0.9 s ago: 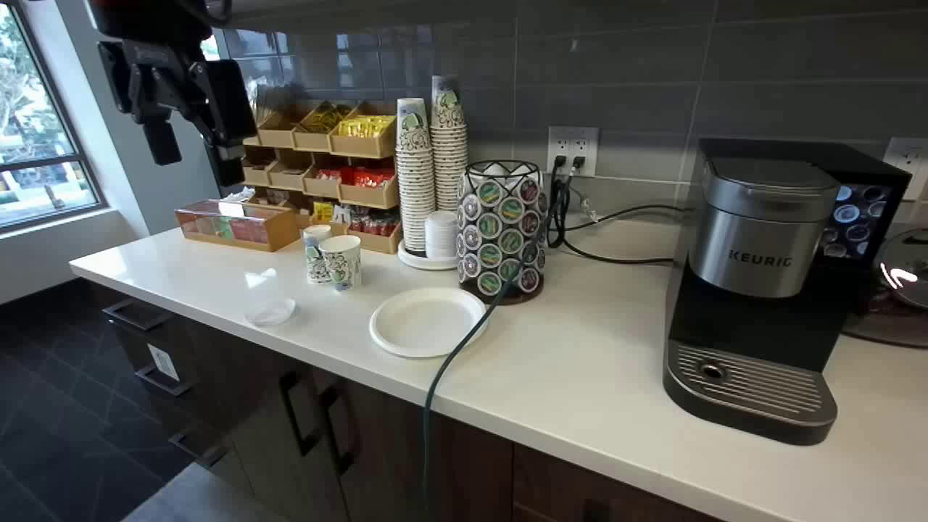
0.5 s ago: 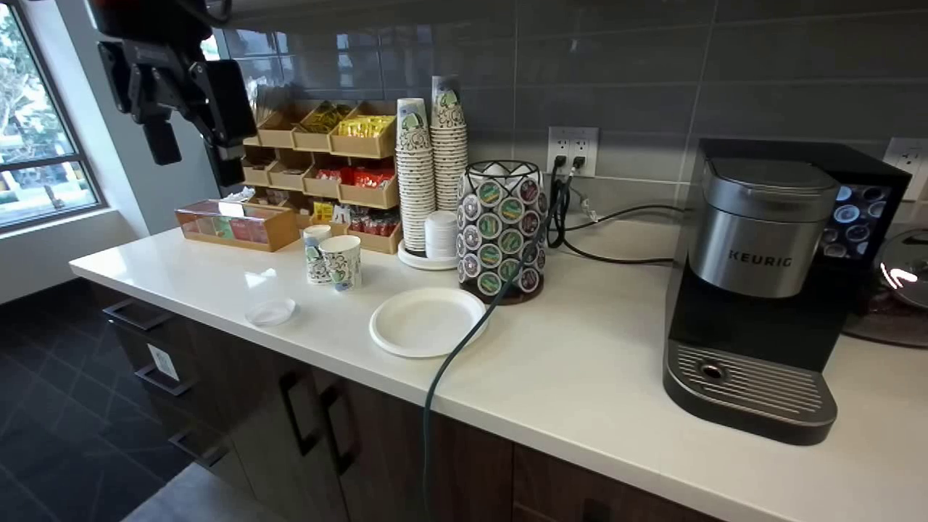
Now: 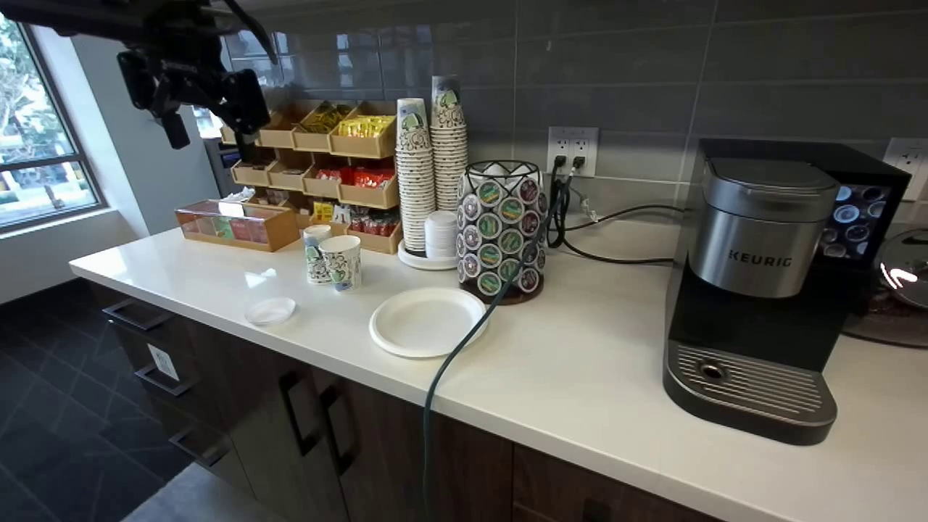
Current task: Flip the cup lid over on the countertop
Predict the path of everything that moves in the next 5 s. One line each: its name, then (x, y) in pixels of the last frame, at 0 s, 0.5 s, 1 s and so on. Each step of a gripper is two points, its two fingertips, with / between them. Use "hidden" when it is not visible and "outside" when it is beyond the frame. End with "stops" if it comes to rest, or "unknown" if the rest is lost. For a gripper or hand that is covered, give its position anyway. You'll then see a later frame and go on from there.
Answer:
gripper: (251, 162)/(187, 150) (253, 198)/(205, 182) (248, 252)/(217, 234) (255, 263)/(225, 245) (258, 267)/(228, 250) (271, 297)/(245, 279) (278, 309)/(253, 291) (281, 316)/(256, 297) (284, 315)/(259, 297) (286, 314)/(261, 297) (292, 316)/(267, 299)

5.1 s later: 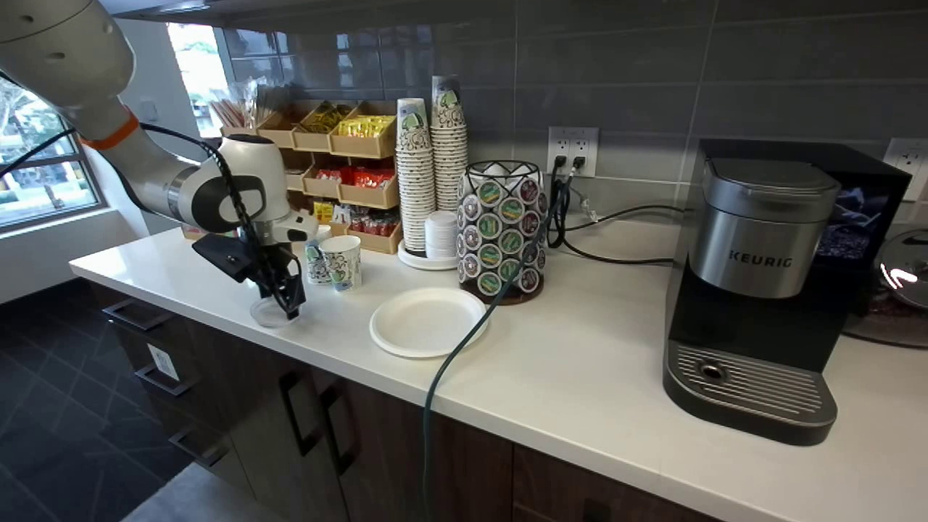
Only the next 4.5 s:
white plastic cup lid: (273, 310) (281, 308) (285, 306) (282, 297) (267, 272) (269, 266) (284, 283) (279, 285) (271, 288) (267, 290)
gripper: (293, 317)/(267, 299) (298, 322)/(273, 304) (297, 317)/(284, 306) (289, 302)/(288, 301) (273, 275)/(270, 272) (269, 272)/(266, 269) (277, 296)/(266, 284) (288, 302)/(264, 274) (283, 313)/(258, 288) (268, 274)/(243, 254)

